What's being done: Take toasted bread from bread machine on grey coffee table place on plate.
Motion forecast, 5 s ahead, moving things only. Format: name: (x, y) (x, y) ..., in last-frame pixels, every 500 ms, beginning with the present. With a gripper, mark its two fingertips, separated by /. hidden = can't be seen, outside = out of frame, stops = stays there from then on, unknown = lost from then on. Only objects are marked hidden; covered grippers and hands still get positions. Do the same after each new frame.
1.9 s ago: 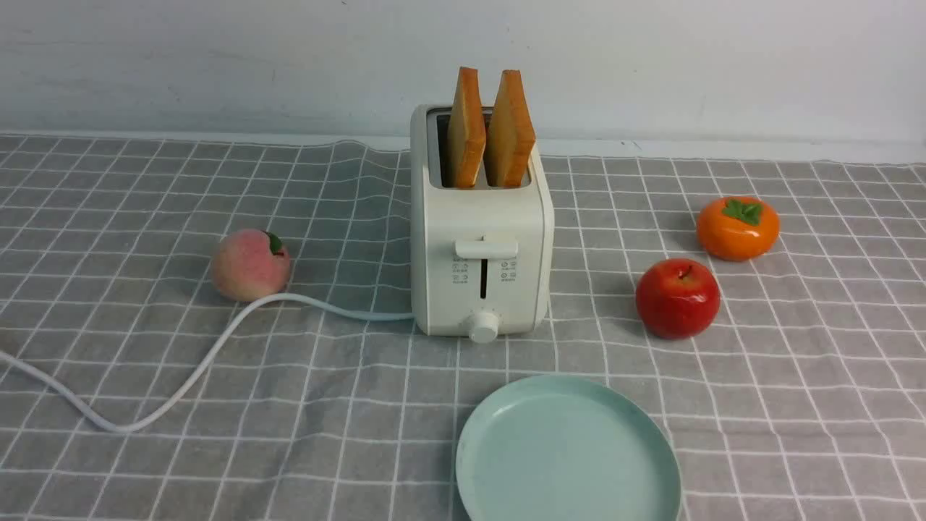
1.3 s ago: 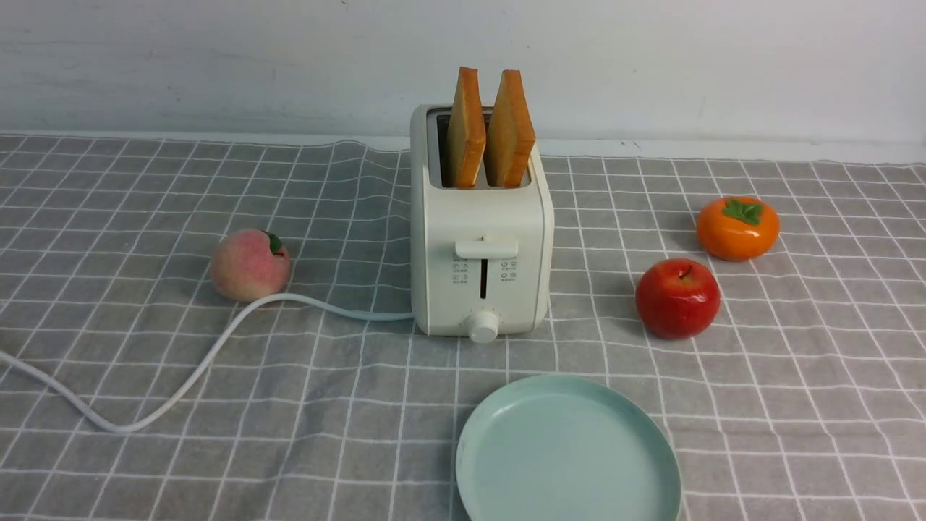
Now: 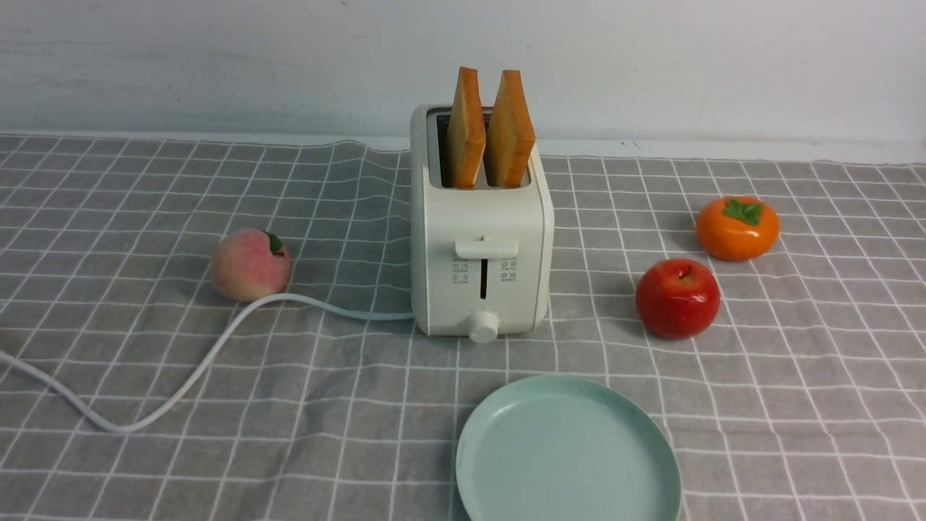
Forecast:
toasted bread slice: (509, 135) (509, 135) (509, 135) (534, 104) (558, 74) (580, 91) (593, 300) (554, 421) (570, 447) stops
robot's left gripper: outside outside (45, 341)/(87, 325) (60, 378)/(102, 362) (60, 377)/(102, 361) (62, 376)/(104, 360) (91, 359)/(130, 340) (99, 346)/(137, 327) (160, 215)/(194, 202) (401, 69)/(450, 67) (442, 73)/(502, 70)
robot's right gripper: outside outside (579, 112)/(616, 113) (500, 110)/(542, 112) (505, 124)/(520, 127) outside (722, 229)/(727, 231) (585, 387)/(594, 392) (690, 305)/(731, 325) (817, 286)/(871, 273) (864, 361)/outside

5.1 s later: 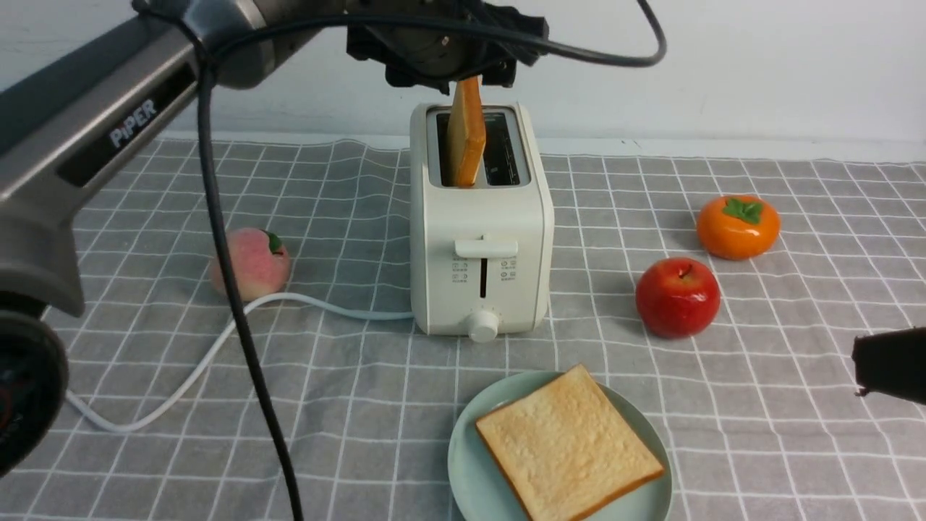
toasted bread slice: (466, 133) (462, 133) (522, 253) (582, 373) (586, 426) (553, 435) stops
robot's left gripper: (451, 78)/(509, 76) (441, 116)/(482, 119) outside (540, 275)/(549, 272) (536, 374)/(559, 364) (316, 292)/(370, 254) (305, 226)/(307, 225) (48, 471)/(48, 471) outside outside outside
robot's right gripper: (862, 362)/outside (861, 373)/outside (866, 375)/outside (869, 375)/outside (884, 379)/outside outside outside outside stops

